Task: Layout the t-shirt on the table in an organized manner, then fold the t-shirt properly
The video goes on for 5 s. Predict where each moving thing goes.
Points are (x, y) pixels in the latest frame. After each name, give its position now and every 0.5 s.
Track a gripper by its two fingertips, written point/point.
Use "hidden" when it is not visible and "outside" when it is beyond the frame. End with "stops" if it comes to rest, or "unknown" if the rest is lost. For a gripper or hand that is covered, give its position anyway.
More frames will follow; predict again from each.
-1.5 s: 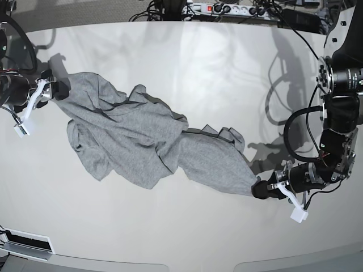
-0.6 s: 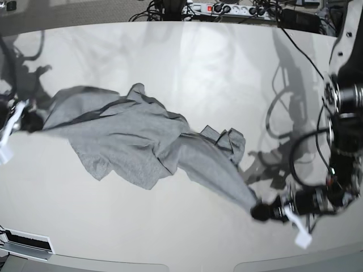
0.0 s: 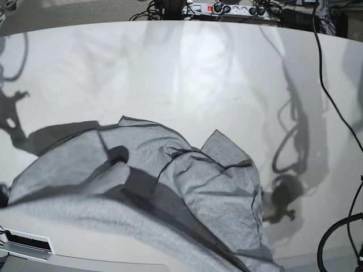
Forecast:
grey t-shirt: (156, 196) (145, 204) (133, 213) (122, 221) (124, 216) (132, 209) (133, 202) (138, 189) (140, 175) (134, 166) (129, 154)
robot's left gripper: outside outside outside outside outside outside outside outside (229, 232)/(229, 232) (230, 180)/(229, 180) (244, 145)/(244, 145)
robot's right gripper: (8, 205)/(7, 206) outside outside outside outside outside (2, 248)/(0, 248) (15, 227)/(14, 228) (39, 181)/(39, 182) (41, 127)/(40, 128) (36, 94)/(36, 95)

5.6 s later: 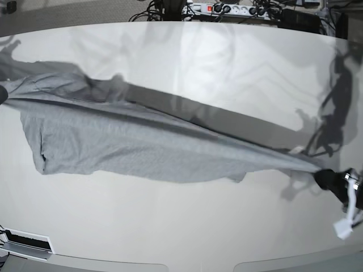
grey t-shirt: (136, 134) (143, 132) (146, 135) (147, 135) (147, 135) (147, 135) (147, 133) (147, 125) (142, 110) (145, 92) (149, 82)
robot's left gripper: (319, 175)/(318, 175) (320, 152)/(320, 152) (306, 161)/(306, 160) (304, 161)/(303, 161) (301, 160)/(301, 159) (296, 158)/(296, 158) (297, 158)/(297, 158) (294, 150)/(294, 150) (291, 152)/(291, 151) (307, 85)/(307, 85) (314, 70)/(314, 69)
robot's right gripper: (7, 96)/(6, 97) (11, 98)/(11, 99) (8, 161)/outside (68, 133)/(57, 145) (89, 79)/(71, 83) (117, 80)/(100, 82) (96, 94)/(95, 94) (91, 89)/(90, 90) (89, 23)/(88, 25) (76, 11)/(74, 13) outside

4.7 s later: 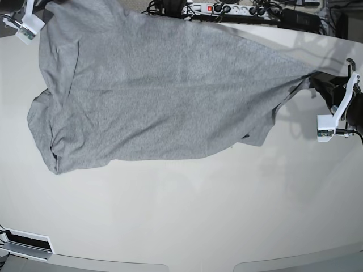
grey t-shirt: (147, 84) (149, 81) (151, 83) (152, 85) (151, 85) (152, 87) (161, 95) (173, 102) (173, 102) (175, 102) (176, 110)
robot's left gripper: (317, 83)/(317, 82) (314, 73)/(313, 63) (313, 76)/(312, 63) (315, 137)/(306, 131) (284, 103)/(278, 103) (248, 107)/(244, 107) (289, 163)/(289, 163) (299, 146)/(298, 146) (300, 141)/(299, 141) (300, 141)/(299, 141) (313, 185)/(312, 185)
robot's right gripper: outside outside outside outside outside outside/(70, 10) outside/(69, 25) (58, 119)/(35, 132) (63, 136)/(51, 130) (86, 141)/(81, 139) (69, 184)/(68, 184)

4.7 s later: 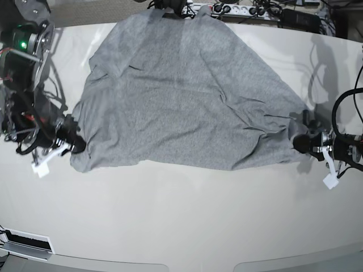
grey t-shirt: (176, 102) (175, 116) (175, 130) (175, 141) stops
robot's left gripper: (300, 143)/(300, 143) (318, 211)/(318, 212) (299, 142)/(299, 142) (323, 146)/(313, 147) (330, 179)/(322, 185) (283, 146)/(275, 151) (299, 169)/(292, 175) (302, 165)/(291, 171) (305, 148)/(294, 155) (306, 150)/(295, 157) (297, 159)/(283, 164)
robot's right gripper: (87, 149)/(85, 149) (48, 206)/(46, 206) (65, 153)/(64, 153) (55, 141)/(44, 142) (59, 147)/(50, 148) stops

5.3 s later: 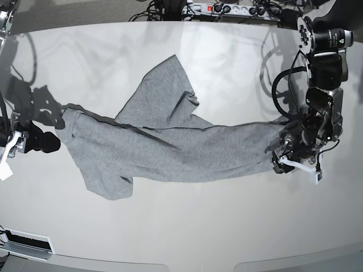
grey t-shirt: (175, 141) (175, 141) (175, 141) (175, 141) (175, 141) (180, 143) (187, 146) (188, 146) (189, 146) (190, 146) (191, 152)
robot's left gripper: (296, 159)/(282, 165) (297, 156)/(284, 164) (298, 157)/(286, 164) (299, 156)/(286, 163) (295, 158)/(282, 164) (291, 182)/(290, 182) (294, 217)/(293, 218) (313, 237)/(312, 237) (307, 214)/(306, 214) (303, 198)/(303, 198) (303, 198)/(303, 198)
robot's right gripper: (59, 146)/(50, 148) (59, 146)/(50, 148) (59, 146)/(50, 148) (59, 146)/(50, 148) (59, 146)/(50, 148) (59, 147)/(50, 148) (59, 147)/(50, 148) (61, 166)/(52, 167) (86, 185)/(68, 186) (98, 160)/(81, 159) (100, 199)/(98, 200)

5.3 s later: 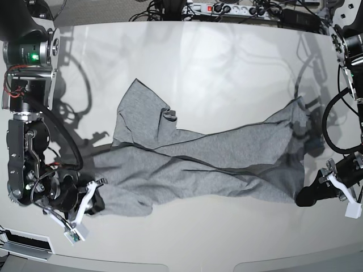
grey t-shirt: (193, 160) (193, 160) (193, 160) (192, 153) (191, 144) (190, 137) (188, 139) (189, 149) (194, 156) (188, 141) (184, 129)
robot's left gripper: (304, 198)/(303, 198) (304, 198)/(303, 198) (304, 198)/(303, 198) (304, 197)/(304, 198) (304, 197)/(304, 197) (304, 197)/(304, 197) (304, 197)/(304, 197) (329, 211)/(329, 211) (350, 226)/(350, 226) (317, 165)/(316, 164) (331, 188)/(330, 188)
robot's right gripper: (103, 209)/(99, 211) (94, 199)/(92, 199) (104, 164)/(90, 165) (110, 126)/(108, 127) (97, 157)/(82, 162) (88, 134)/(76, 135) (87, 159)/(86, 159) (63, 191)/(62, 191) (62, 198)/(61, 198) (74, 138)/(73, 139) (63, 172)/(62, 173)

